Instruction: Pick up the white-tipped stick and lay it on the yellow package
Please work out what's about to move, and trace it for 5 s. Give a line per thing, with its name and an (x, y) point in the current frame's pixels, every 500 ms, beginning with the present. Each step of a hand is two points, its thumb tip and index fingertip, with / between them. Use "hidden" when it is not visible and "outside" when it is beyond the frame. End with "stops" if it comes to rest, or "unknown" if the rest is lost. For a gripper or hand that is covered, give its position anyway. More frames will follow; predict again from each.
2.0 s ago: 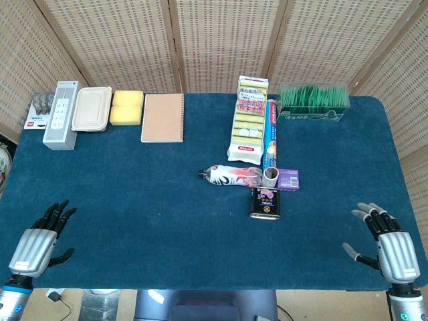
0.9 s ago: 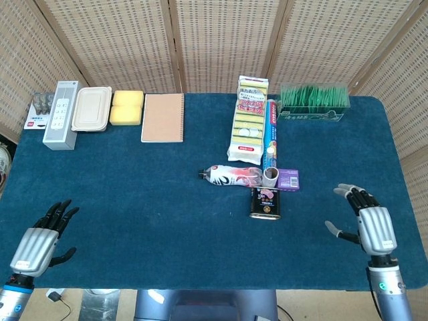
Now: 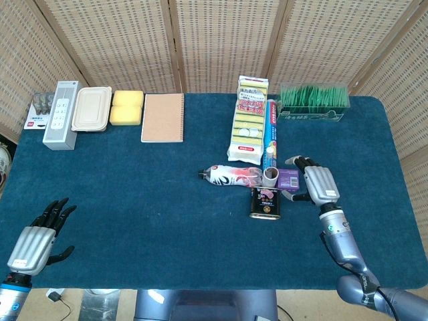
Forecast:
white-tipped clear stick: (270, 167) (270, 167) (270, 167) (270, 167) (266, 171) (266, 171) (266, 171) (266, 171) (266, 172) (266, 173) (267, 175)
right robot hand: (283, 191)/(286, 162) (278, 185)/(281, 157) (271, 182)/(275, 155) (262, 183)/(267, 155) (255, 185)/(258, 159) (261, 179)/(263, 154) (263, 179)/(267, 158) (261, 179)/(266, 163) (259, 179)/(265, 166) stops

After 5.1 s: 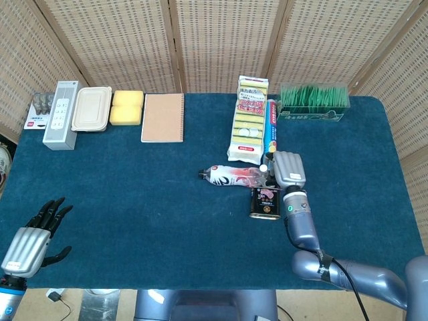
white-tipped clear stick: (267, 176) (266, 174) (268, 169) (272, 165) (284, 165) (299, 185) (323, 199) (336, 211) (309, 230) (274, 233) (250, 217)
right robot hand: (258, 177)/(265, 167) (259, 175)/(265, 165) (264, 170)/(269, 159) (270, 165)/(275, 155) (277, 166)/(284, 158) (289, 187)/(296, 178) (313, 199)/(321, 192) (322, 206)/(333, 202) (295, 227)/(306, 224) (260, 231)/(270, 228) (238, 215)/(247, 212)

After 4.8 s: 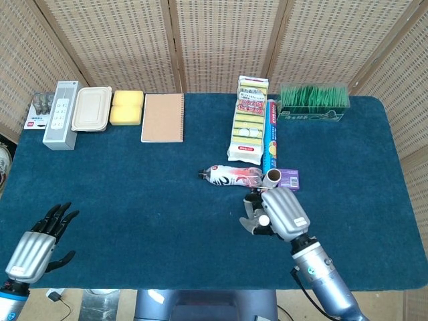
white-tipped clear stick: (254, 221) (243, 207) (259, 188) (265, 204) (262, 190) (261, 172) (268, 168) (273, 167) stops
left robot hand: (74, 251)/(78, 211) (75, 252)/(79, 211) (76, 253)/(82, 213) (77, 253)/(83, 213) (77, 252)/(82, 212) (79, 251)/(85, 211) (80, 251)/(86, 211) (81, 250)/(87, 211) stops
right robot hand: (241, 219)/(251, 217) (232, 205)/(241, 202) (246, 182)/(257, 182) (257, 200)/(264, 197) (255, 190)/(262, 187) (253, 168)/(261, 165) (260, 161)/(268, 158) (264, 160)/(272, 158) stops

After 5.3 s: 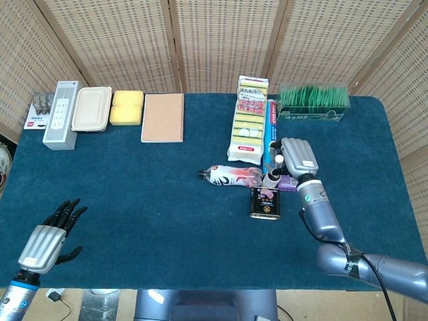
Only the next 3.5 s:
white-tipped clear stick: (274, 169) (273, 170) (274, 171) (276, 172) (275, 173) (259, 173) stops
right robot hand: (265, 165)/(272, 161) (265, 166)/(271, 161) (266, 168)/(272, 162) (271, 169)/(274, 161) (274, 173)/(273, 155) (276, 178)/(276, 142) (286, 177)/(287, 139) (292, 195)/(292, 153)

